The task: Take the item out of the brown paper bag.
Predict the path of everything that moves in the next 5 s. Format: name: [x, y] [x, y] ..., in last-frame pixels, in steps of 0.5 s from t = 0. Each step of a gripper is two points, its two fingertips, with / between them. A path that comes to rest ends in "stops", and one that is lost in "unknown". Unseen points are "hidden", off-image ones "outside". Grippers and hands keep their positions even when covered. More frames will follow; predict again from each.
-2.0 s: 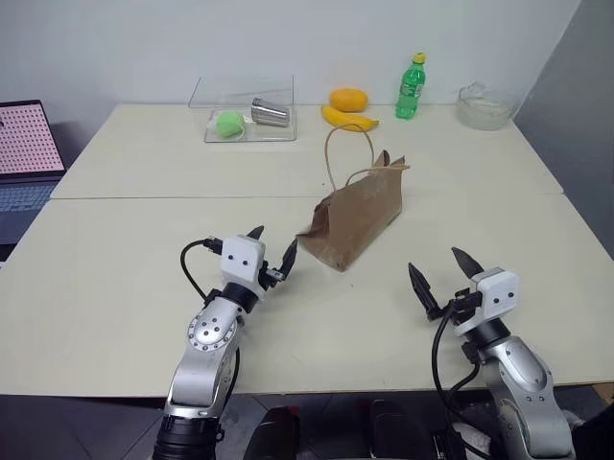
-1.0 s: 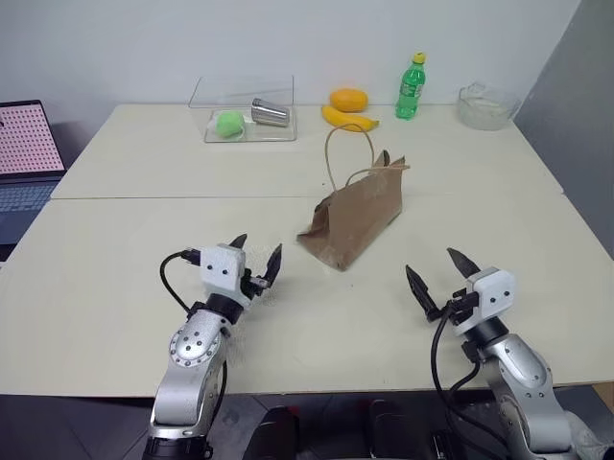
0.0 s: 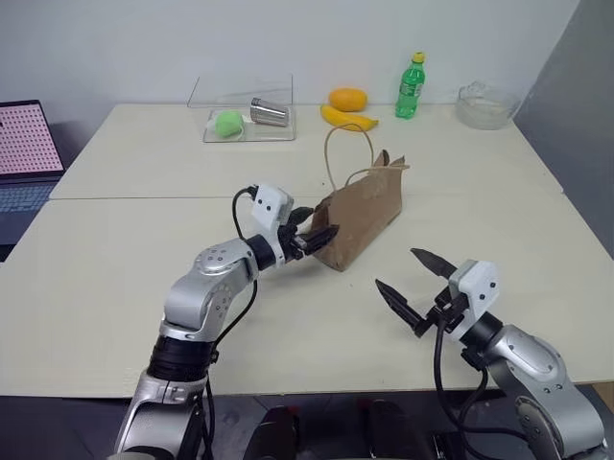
brown paper bag: [356, 213] [356, 213] [362, 211] [357, 205] [350, 197] [348, 203] [347, 204] [348, 203] [348, 199] [345, 195] [345, 195]
left gripper: [315, 210]/[340, 226] [326, 203]/[350, 218] [338, 208]/[342, 211] [329, 198]/[333, 201] [321, 187]/[325, 190] [313, 179]/[326, 203] [289, 210]/[302, 240] [314, 254]/[324, 283] [316, 237]/[331, 262] [300, 221]/[317, 245] [286, 210]/[307, 238]
right gripper: [375, 279]/[410, 249] [376, 279]/[412, 247] [375, 279]/[410, 246] [366, 281]/[399, 248] [356, 285]/[388, 249] [354, 282]/[385, 247] [363, 283]/[395, 249] [366, 284]/[398, 250] [367, 283]/[400, 250] [372, 262]/[401, 233] [383, 211]/[406, 190]

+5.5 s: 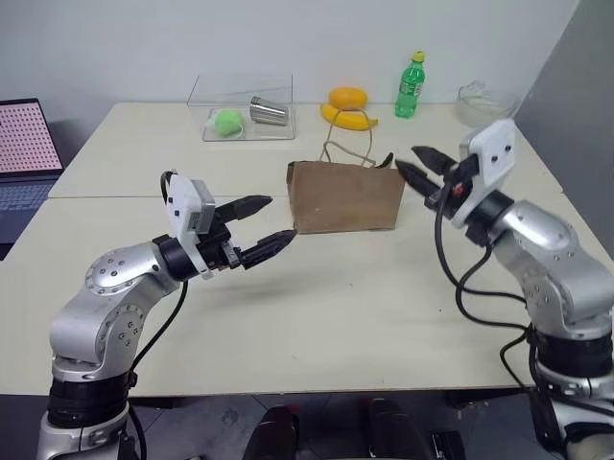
brown paper bag: [345, 195] [342, 195] [339, 195] [338, 216] [339, 256] [347, 253] [347, 253] [347, 253] [347, 253] [347, 253] [351, 237]
left gripper: [272, 198]/[297, 231] [272, 196]/[300, 230] [268, 196]/[299, 232] [265, 216]/[292, 255] [256, 232]/[279, 275] [299, 249]/[307, 305] [347, 270]/[341, 321] [350, 277]/[340, 327] [356, 284]/[349, 318] [367, 292]/[364, 308] [377, 239]/[375, 244]
right gripper: [394, 160]/[412, 148] [380, 149]/[384, 142] [351, 159]/[353, 152] [352, 193]/[355, 187] [347, 242]/[351, 237] [372, 282]/[377, 259] [390, 332]/[401, 307] [397, 334]/[408, 310] [395, 340]/[406, 316] [394, 345]/[405, 320] [333, 340]/[342, 312]

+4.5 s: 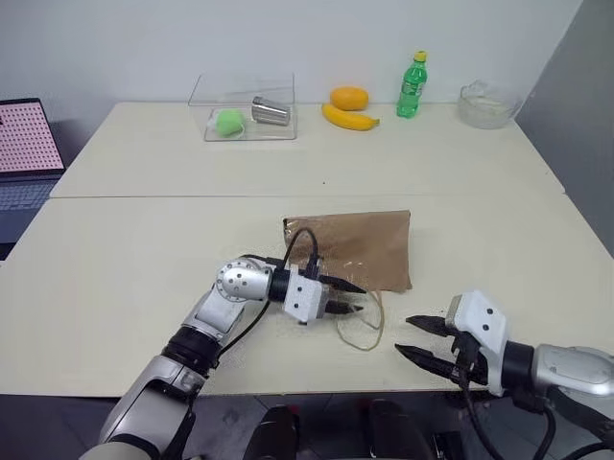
brown paper bag: [347, 253] [351, 237] [352, 236] [362, 230] [359, 213] [357, 216] [359, 228] [359, 228] [359, 230] [357, 232] [345, 228]
left gripper: [367, 292]/[364, 308] [377, 239]/[375, 244] [377, 234]/[375, 240] [384, 191]/[385, 195] [371, 99]/[373, 104] [377, 112]/[380, 117] [387, 135]/[389, 141] [388, 132]/[390, 138] [386, 126]/[389, 132] [384, 124]/[387, 128] [376, 120]/[378, 125]
right gripper: [394, 345]/[405, 320] [333, 340]/[342, 312] [333, 325]/[342, 308] [347, 320]/[350, 315] [348, 318]/[351, 313] [350, 319]/[359, 304] [373, 318]/[391, 278] [357, 275]/[372, 232] [342, 249]/[350, 207] [343, 244]/[347, 213] [345, 242]/[347, 211]

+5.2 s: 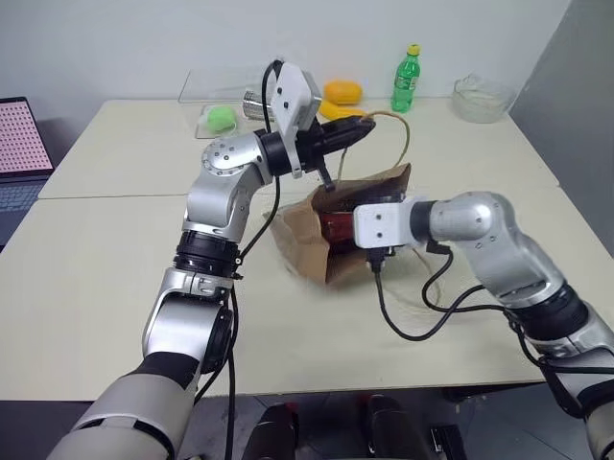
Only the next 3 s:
brown paper bag: [341, 226] [340, 217] [340, 209] [335, 208] [334, 205] [331, 199] [328, 192]
red ketchup bottle: [353, 226] [427, 207] [513, 189] [475, 245] [477, 248] [479, 250] [481, 251]
left gripper: [373, 119]/[375, 124] [366, 116]/[368, 122] [356, 117]/[358, 122] [359, 116]/[361, 121] [359, 117]/[362, 122] [313, 143]/[331, 152] [256, 175]/[292, 191]
right gripper: [345, 241]/[346, 210] [421, 222]/[427, 193] [506, 203]/[520, 176] [469, 264]/[479, 228] [421, 253]/[449, 206] [402, 242]/[438, 202] [392, 234]/[433, 205]

